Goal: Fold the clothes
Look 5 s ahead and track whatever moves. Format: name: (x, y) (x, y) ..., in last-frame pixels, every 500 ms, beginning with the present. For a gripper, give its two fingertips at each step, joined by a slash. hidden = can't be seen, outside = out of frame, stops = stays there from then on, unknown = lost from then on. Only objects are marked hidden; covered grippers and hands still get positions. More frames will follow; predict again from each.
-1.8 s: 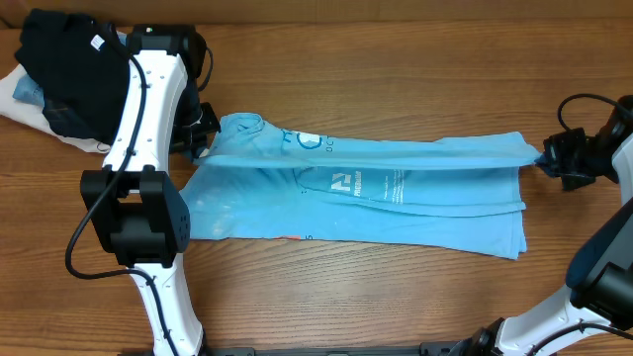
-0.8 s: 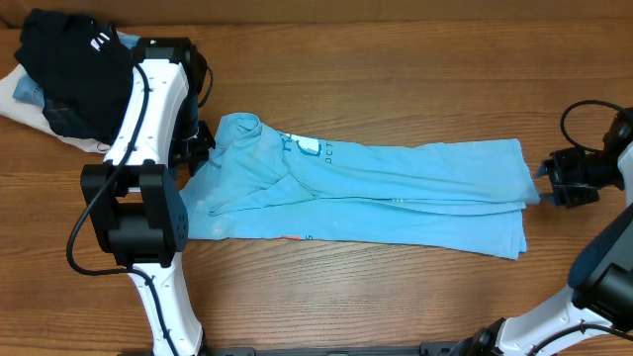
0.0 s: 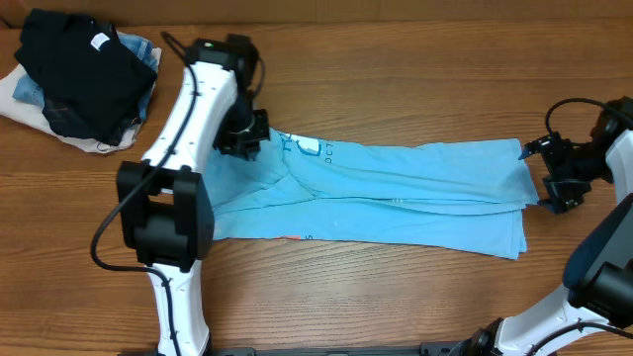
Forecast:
light blue T-shirt: (352, 191) (350, 190) (348, 190) (329, 187) (300, 184) (283, 186) stops
robot's left gripper: (250, 158)/(253, 158) (280, 180)/(280, 180) (261, 178)/(263, 178) (239, 170)/(243, 168) (194, 173)/(198, 169) (177, 182)/(183, 177) (146, 175)/(186, 146) (148, 180)/(188, 152) stops
robot's right gripper: (520, 160)/(540, 201) (520, 164)/(536, 193) (517, 164)/(539, 202) (512, 167)/(539, 207) (500, 162)/(531, 197) (473, 158)/(506, 187) (459, 156)/(492, 181) (449, 168)/(480, 192) (417, 180)/(447, 200) (410, 179)/(442, 199) (431, 185)/(466, 210)

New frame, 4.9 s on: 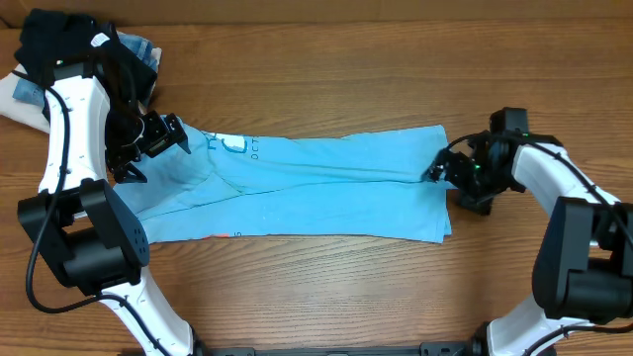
light blue T-shirt: (283, 186) (283, 186) (283, 186) (283, 186) (285, 186) (306, 186) (327, 185) (312, 186) (300, 187) stops
robot's right gripper: (424, 180)/(458, 204) (448, 168)/(485, 189) (435, 169)/(468, 185) (409, 177)/(439, 191) (421, 193)/(422, 193) (470, 190)/(470, 190) (482, 175)/(482, 175) (407, 181)/(407, 181) (371, 185)/(398, 192) (410, 147)/(444, 162) (403, 156)/(423, 165)

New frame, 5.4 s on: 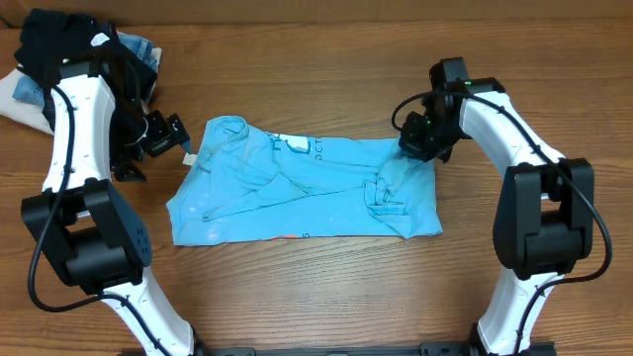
robot's right gripper: (401, 153)/(402, 153) (326, 155)/(338, 158) (348, 126)/(385, 143) (347, 143)/(385, 157) (348, 152)/(367, 159) (349, 131)/(349, 131) (347, 143)/(367, 152) (378, 175)/(404, 178) (372, 203)/(398, 204) (378, 212)/(397, 213) (376, 204)/(404, 206)

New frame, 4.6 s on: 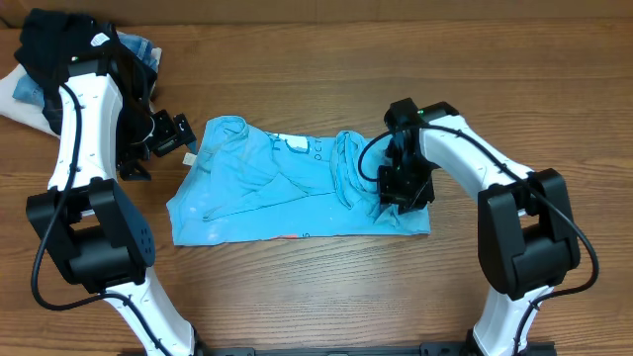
light blue T-shirt: (297, 185) (297, 185) (297, 185) (297, 185) (297, 185) (297, 185) (297, 185) (297, 185) (297, 185) (297, 185) (312, 184)
robot's right gripper: (381, 211)/(399, 213) (370, 205)/(400, 208) (363, 220)/(390, 222) (366, 216)/(367, 216) (348, 218)/(349, 219) (350, 199)/(386, 207) (421, 147)/(460, 163) (407, 163)/(436, 177) (398, 174)/(421, 190) (402, 187)/(403, 187) (421, 185)/(421, 185)

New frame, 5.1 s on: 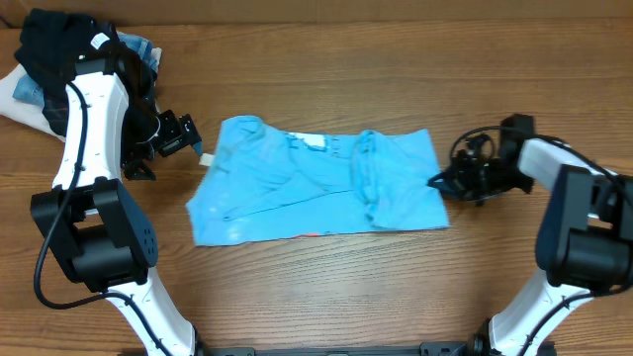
light blue T-shirt: (315, 184) (360, 179) (333, 182) stops
robot's left gripper: (158, 179)/(201, 154) (158, 178)/(201, 153) (158, 178)/(201, 153) (158, 178)/(201, 153) (158, 177)/(201, 153) (158, 176)/(201, 151) (159, 177)/(202, 152) (159, 176)/(202, 152) (159, 176)/(202, 151) (159, 176)/(202, 151) (187, 177)/(229, 158)
robot's right gripper: (433, 185)/(433, 186) (469, 160)/(469, 161) (389, 172)/(390, 172) (367, 183)/(377, 185) (373, 126)/(407, 138) (356, 134)/(374, 140) (349, 137)/(356, 140) (396, 130)/(401, 132) (378, 205)/(383, 206) (380, 226)/(381, 227) (382, 157)/(425, 174)

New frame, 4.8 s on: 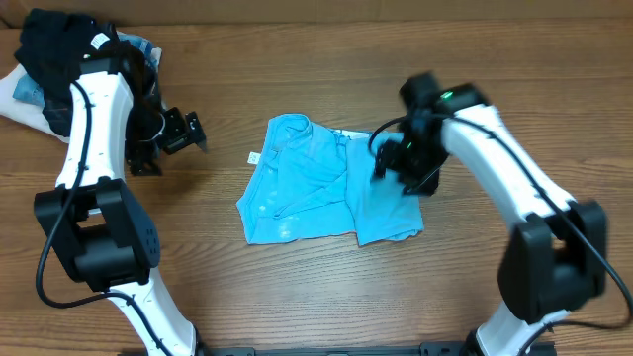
light blue T-shirt: (331, 183) (331, 183) (331, 183) (331, 183) (334, 184) (335, 185) (261, 193) (257, 191) (276, 194) (288, 195) (287, 193)
robot's left gripper: (166, 174)/(209, 150) (221, 188)/(259, 172) (235, 180)/(270, 167) (261, 189)/(295, 176) (276, 196)/(302, 186) (283, 195)/(283, 195) (206, 203)/(207, 203) (216, 172)/(216, 172) (282, 186)/(285, 186) (294, 184)/(316, 185) (233, 170)/(277, 159)
robot's right gripper: (371, 179)/(406, 191) (384, 158)/(428, 174) (384, 158)/(429, 173) (385, 159)/(429, 175) (386, 161)/(430, 177) (386, 162)/(430, 178) (388, 160)/(433, 175) (388, 157)/(433, 172) stops

